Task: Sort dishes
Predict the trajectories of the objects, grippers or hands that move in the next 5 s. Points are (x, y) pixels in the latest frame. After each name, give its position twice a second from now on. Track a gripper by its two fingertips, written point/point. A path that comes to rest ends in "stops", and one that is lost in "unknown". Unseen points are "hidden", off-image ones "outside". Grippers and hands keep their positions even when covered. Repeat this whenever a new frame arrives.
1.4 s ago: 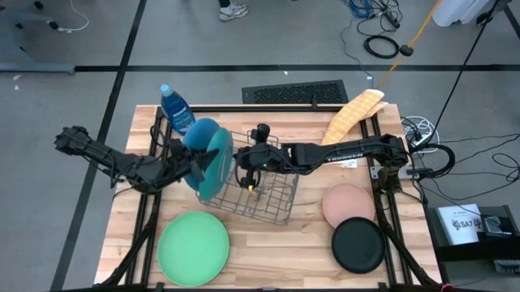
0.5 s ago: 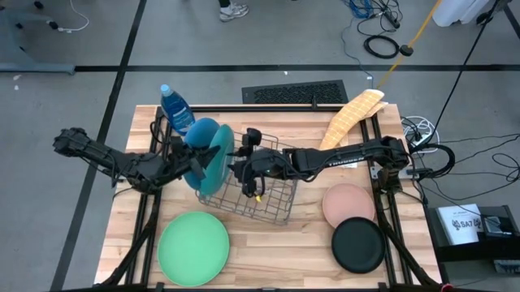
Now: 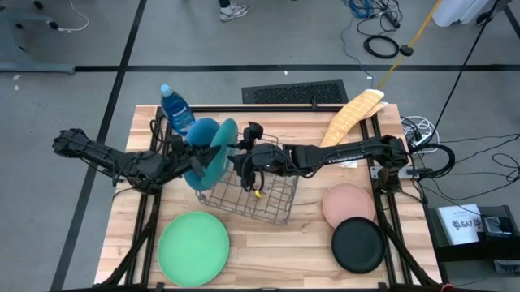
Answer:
robot's left gripper: (217, 142)/(221, 146) (217, 142)/(221, 147) (220, 147)/(223, 153) (220, 156)/(225, 160) (220, 151)/(223, 156) (216, 143)/(220, 149) (213, 141)/(220, 149) (215, 146)/(222, 157) (213, 142)/(220, 152) (207, 132)/(211, 145) (205, 135)/(208, 149)
robot's right gripper: (228, 155)/(229, 144) (229, 152)/(230, 142) (229, 150)/(230, 140) (230, 151)/(230, 141) (231, 151)/(231, 141) (231, 150)/(232, 140) (231, 150)/(232, 140) (231, 150)/(232, 140) (231, 151)/(231, 141) (227, 145)/(228, 135) (219, 146)/(219, 136)

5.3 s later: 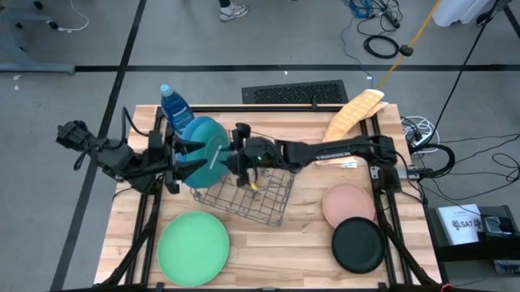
light green plate: (193, 249) (193, 249) (193, 249) (193, 249) (193, 249) (193, 249) (199, 244) (204, 244) stops
robot's left gripper: (206, 145)/(207, 161) (204, 150)/(205, 166) (216, 162)/(218, 178) stops
robot's right gripper: (219, 161)/(218, 151) (237, 233)/(231, 225) (229, 258)/(222, 251) (230, 262)/(223, 257) (227, 259)/(223, 256) (227, 259)/(223, 256) (228, 260)/(226, 259) (234, 266)/(231, 264) (234, 265)/(232, 263) (235, 269)/(230, 266) (236, 269)/(231, 265)

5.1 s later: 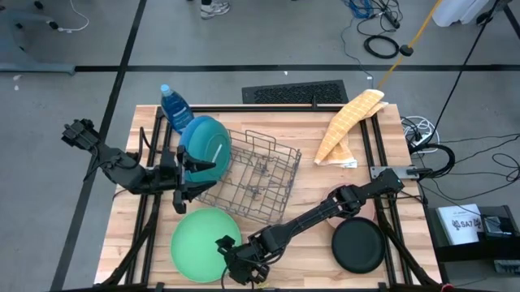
light green plate: (206, 245) (205, 244) (204, 245) (205, 246) (206, 248) (207, 248) (208, 249) (211, 246) (212, 244) (212, 242) (225, 212)
robot's left gripper: (216, 165)/(216, 182) (216, 165)/(216, 182) (216, 165)/(216, 182) (216, 165)/(216, 182) (216, 166)/(217, 182) (217, 166)/(217, 183) (217, 166)/(217, 182) (216, 165)/(217, 182) (216, 165)/(217, 182) (217, 171)/(215, 188) (207, 199)/(195, 221)
robot's right gripper: (234, 268)/(230, 265) (233, 264)/(232, 263) (231, 264)/(231, 264) (230, 264)/(230, 264) (232, 264)/(231, 264) (231, 267)/(231, 267) (237, 269)/(231, 263) (236, 266)/(236, 266) (233, 267)/(233, 267) (234, 268)/(234, 268) (266, 228)/(266, 228)

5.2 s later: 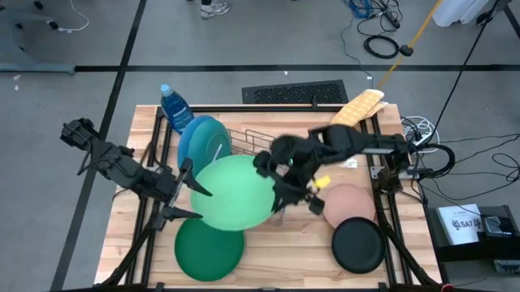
light green plate: (234, 193) (234, 182) (232, 193) (231, 166) (232, 159) (230, 157) (226, 157) (225, 156) stops
robot's left gripper: (212, 196)/(203, 217) (221, 201)/(215, 220) (223, 205)/(223, 207) (232, 169)/(232, 170) (241, 158)/(242, 159) (241, 159)/(242, 159) (230, 155)/(231, 155) (231, 151)/(231, 151) (228, 149)/(228, 150) (226, 150)/(231, 153) (224, 145)/(230, 149)
robot's right gripper: (272, 213)/(272, 213) (270, 200)/(270, 200) (267, 189)/(265, 187) (277, 157)/(274, 144) (288, 167)/(285, 155) (295, 194)/(290, 182) (296, 202)/(291, 190) (292, 208)/(288, 195) (291, 209)/(286, 197) (291, 210)/(286, 198) (290, 214)/(285, 202)

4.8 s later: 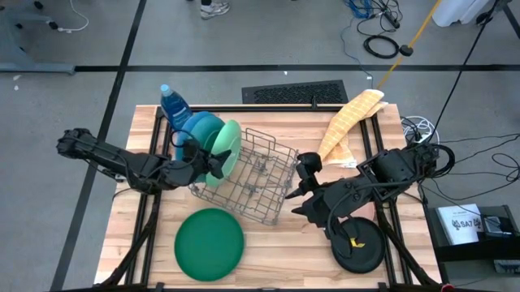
robot's left gripper: (224, 148)/(231, 151) (219, 140)/(225, 144) (219, 142)/(226, 147) (219, 137)/(226, 142) (222, 135)/(229, 139) (221, 138)/(227, 142) (212, 133)/(216, 136) (203, 129)/(200, 135) (189, 138)/(181, 149) (196, 145)/(194, 158) (211, 228)/(208, 239)
robot's right gripper: (291, 211)/(286, 199) (288, 217)/(283, 205) (287, 219)/(281, 208) (284, 222)/(279, 211) (250, 206)/(247, 196) (217, 181)/(215, 172) (213, 175)/(211, 166) (220, 153)/(220, 143) (211, 154)/(209, 145) (225, 175)/(220, 164) (264, 167)/(263, 159)

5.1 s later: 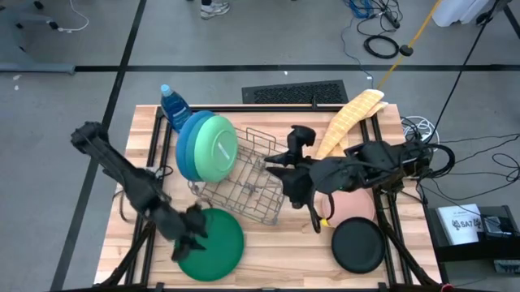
dark green plate: (209, 244) (209, 244) (207, 244) (212, 243) (216, 243) (225, 215) (236, 176) (244, 158) (245, 154) stops
robot's left gripper: (208, 239)/(205, 249) (202, 276)/(200, 286) (203, 274)/(203, 285) (202, 278)/(202, 279) (201, 284)/(201, 284) (208, 252)/(208, 252) (233, 209)/(233, 209) (239, 179)/(239, 179) (239, 167)/(239, 167) (242, 163)/(242, 163) (242, 162)/(242, 162)
robot's right gripper: (266, 167)/(265, 160) (270, 176)/(269, 171) (272, 184)/(271, 178) (276, 187)/(275, 181) (283, 197)/(283, 192) (290, 207)/(290, 202) (294, 212)/(294, 206) (301, 222)/(301, 217) stops

